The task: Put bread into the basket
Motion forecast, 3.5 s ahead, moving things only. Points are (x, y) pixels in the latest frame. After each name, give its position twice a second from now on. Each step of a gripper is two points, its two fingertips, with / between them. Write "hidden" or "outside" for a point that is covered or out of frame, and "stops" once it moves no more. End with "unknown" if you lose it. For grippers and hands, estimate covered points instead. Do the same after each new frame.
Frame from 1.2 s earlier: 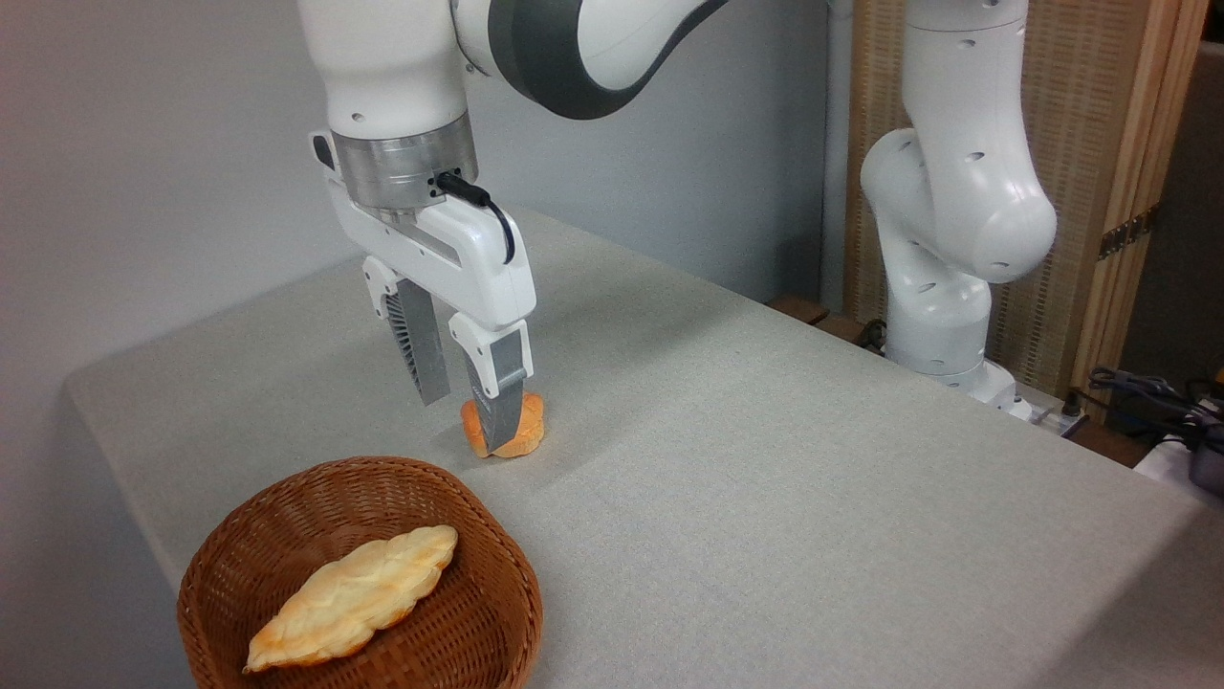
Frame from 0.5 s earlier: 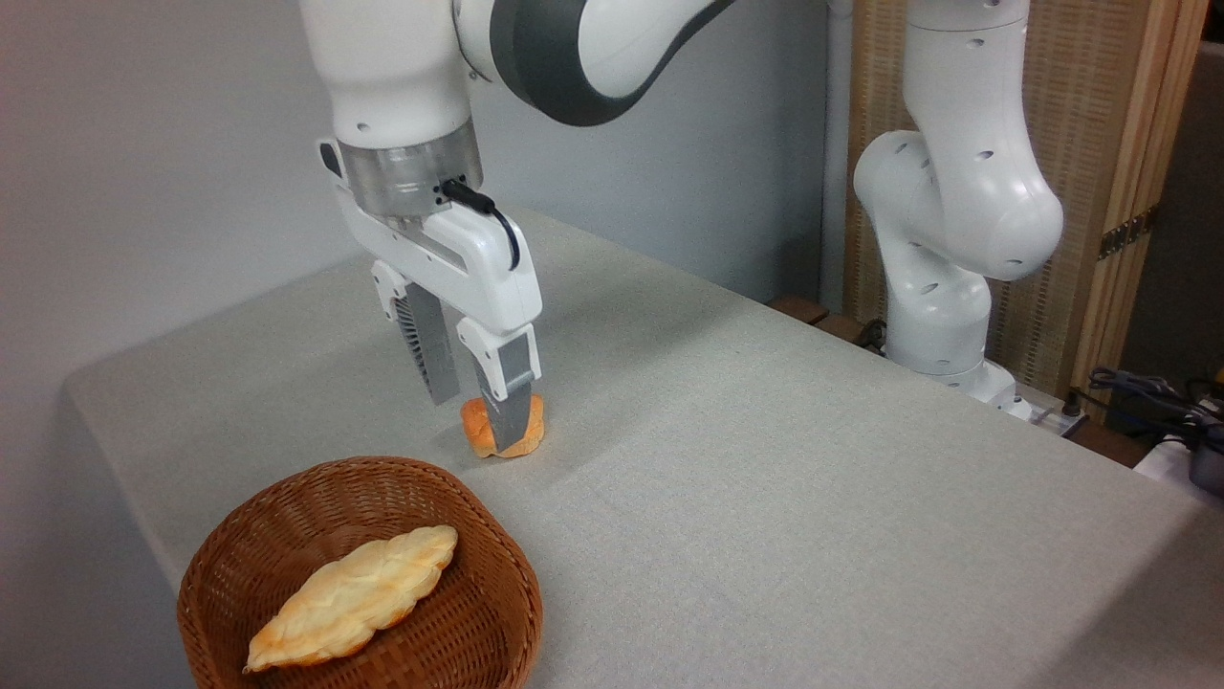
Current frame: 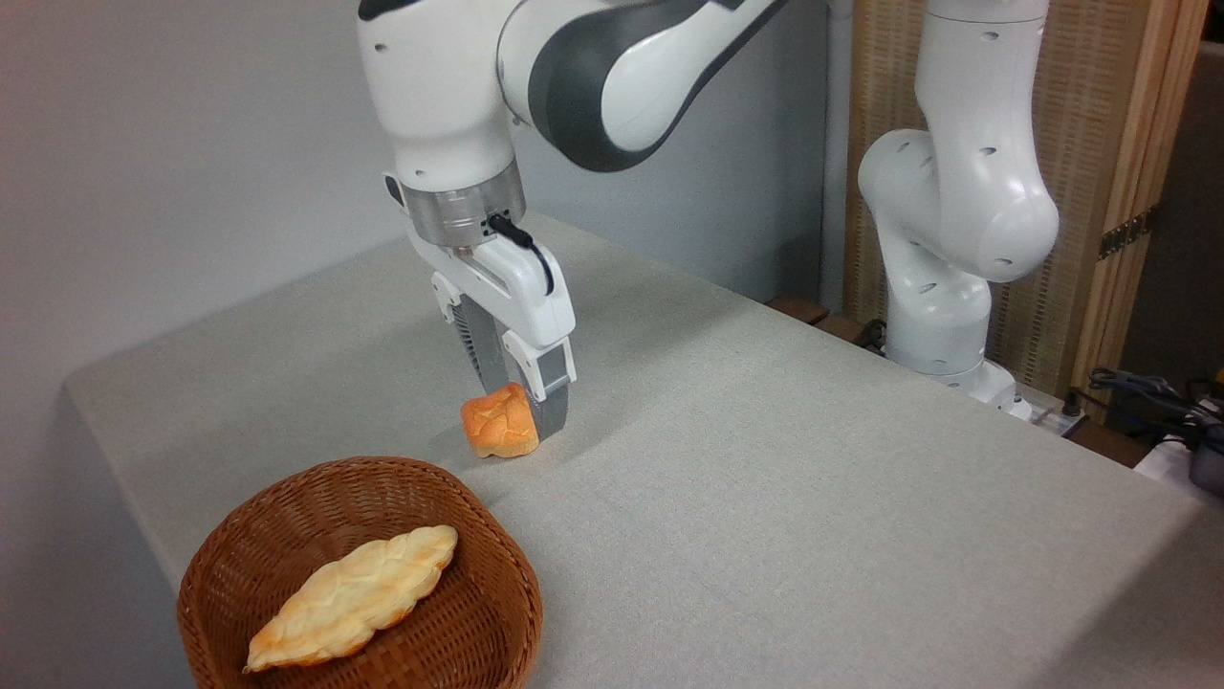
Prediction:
round orange bread bun: (503, 421) (501, 421) (499, 421) (491, 414) (444, 391) (357, 424) (333, 467) (310, 509)
robot gripper: (495, 394)/(551, 434) (488, 404)/(538, 444) (480, 413)/(525, 454) (474, 407)/(510, 443) (429, 380)/(463, 416) (354, 401)/(388, 442) (390, 395)/(435, 439) (427, 389)/(482, 437)

